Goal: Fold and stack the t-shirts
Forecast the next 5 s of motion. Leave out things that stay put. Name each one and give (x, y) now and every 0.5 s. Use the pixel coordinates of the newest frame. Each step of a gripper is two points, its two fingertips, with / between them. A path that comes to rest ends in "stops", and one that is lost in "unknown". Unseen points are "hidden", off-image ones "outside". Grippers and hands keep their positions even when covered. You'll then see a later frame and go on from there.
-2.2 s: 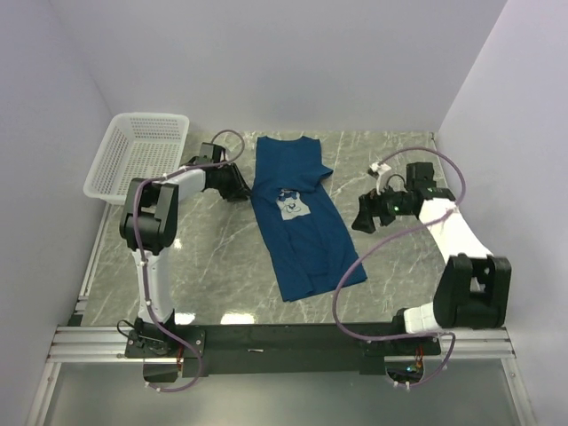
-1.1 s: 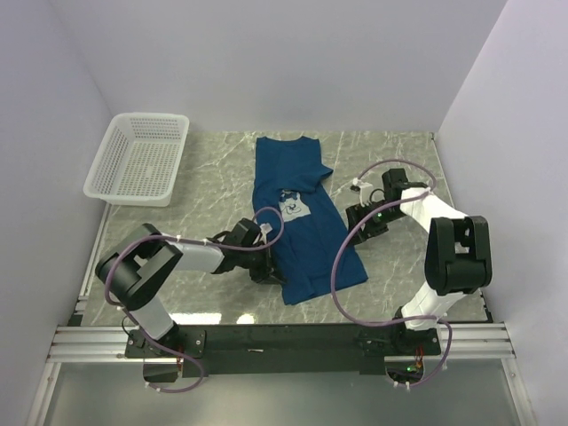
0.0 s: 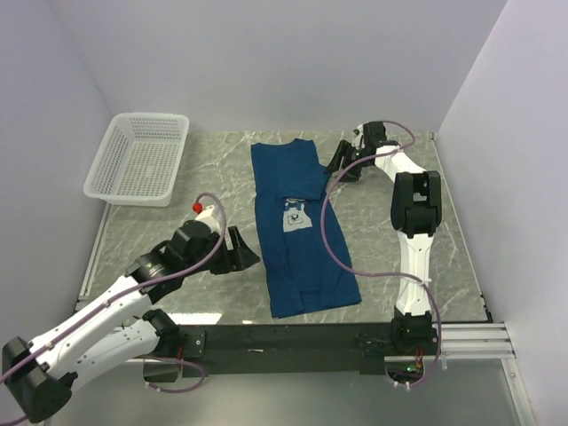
robot's left gripper: (239, 261)/(258, 258) (233, 263)/(252, 258) (233, 264)/(253, 258) (234, 264)/(253, 258) (234, 263)/(253, 258) (255, 300)/(274, 298) (268, 320)/(286, 320) (276, 318)/(288, 313) (278, 310)/(280, 309) (282, 308)/(282, 308) (277, 287)/(277, 287)
robot's right gripper: (324, 174)/(335, 180) (325, 172)/(328, 174) (328, 168)/(328, 168) (299, 162)/(299, 162) (272, 203)/(283, 192) (336, 283)/(329, 256) (352, 310)/(345, 285) (350, 304)/(343, 281) (353, 304)/(347, 286) (350, 299)/(348, 296) (341, 278)/(341, 278)

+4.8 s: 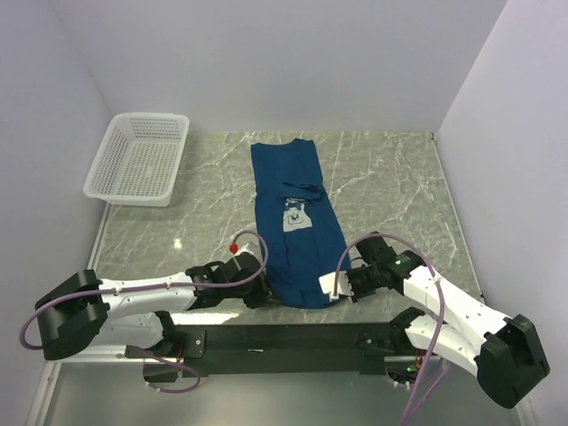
blue t-shirt: (298, 226) (295, 206) (294, 199) (293, 193) stops
robot's left gripper: (281, 298)/(281, 298) (271, 245)/(271, 245) (265, 206)/(265, 206) (265, 200)/(265, 200) (258, 190)/(265, 183) (242, 181)/(252, 174) (267, 245)/(273, 242) (282, 211)/(282, 211) (268, 186)/(268, 185) (243, 188)/(248, 185) (247, 243)/(255, 239)
robot's right gripper: (345, 290)/(345, 290) (334, 232)/(334, 232) (321, 198)/(321, 198) (320, 190)/(320, 190) (320, 184)/(328, 175) (328, 210)/(332, 195) (329, 245)/(329, 235) (308, 208)/(308, 208) (306, 203)/(306, 203) (289, 189)/(289, 189) (313, 182)/(319, 176)

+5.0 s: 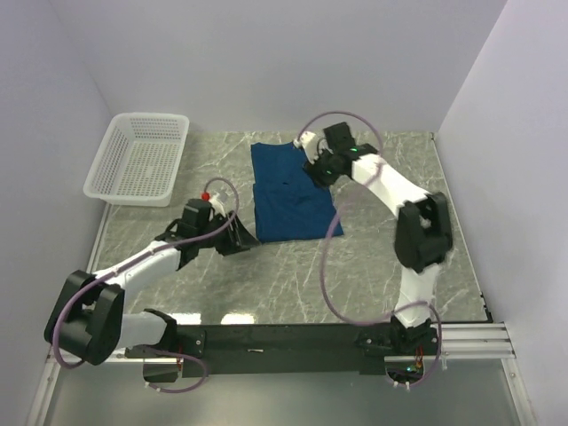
blue t-shirt: (293, 192) (293, 192) (292, 192) (291, 192) (296, 236) (296, 232) (293, 214) (292, 209) stops
robot's left gripper: (249, 246)/(258, 242) (262, 243)/(271, 236) (264, 235)/(271, 229) (266, 235)/(266, 235) (272, 293)/(272, 293) (265, 249)/(265, 249) (258, 193)/(258, 193) (252, 197)/(260, 190) (255, 164)/(255, 164) (279, 204)/(279, 204) (264, 189)/(264, 189)
robot's right gripper: (315, 187)/(321, 178) (331, 253)/(333, 231) (331, 235)/(332, 216) (331, 231)/(331, 231) (349, 283)/(349, 283) (335, 237)/(335, 237) (318, 180)/(318, 180) (315, 180)/(329, 164) (317, 195)/(319, 194) (310, 216)/(312, 216) (314, 216)/(317, 216)

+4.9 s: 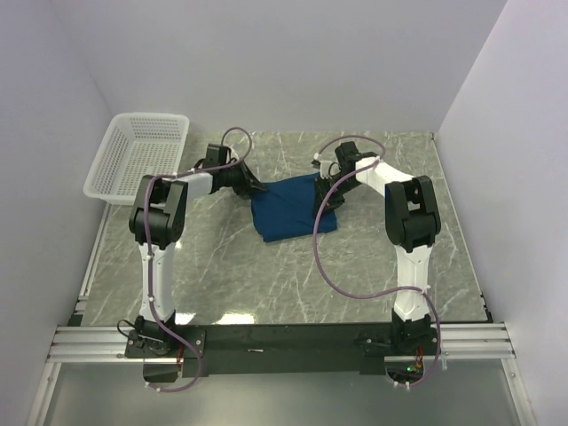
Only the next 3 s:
blue t-shirt: (292, 209) (292, 209) (292, 209) (306, 206) (364, 199) (406, 197) (406, 197)
robot's left gripper: (267, 190)/(267, 190) (245, 157)/(253, 154) (197, 195)/(220, 191) (200, 222)/(219, 219) (205, 236)/(222, 231) (208, 239)/(225, 233) (179, 222)/(204, 211)
robot's right gripper: (314, 216)/(316, 216) (326, 198)/(340, 193) (318, 206)/(332, 206) (321, 215)/(321, 215) (395, 205)/(395, 205) (440, 195)/(453, 191) (412, 215)/(444, 210)

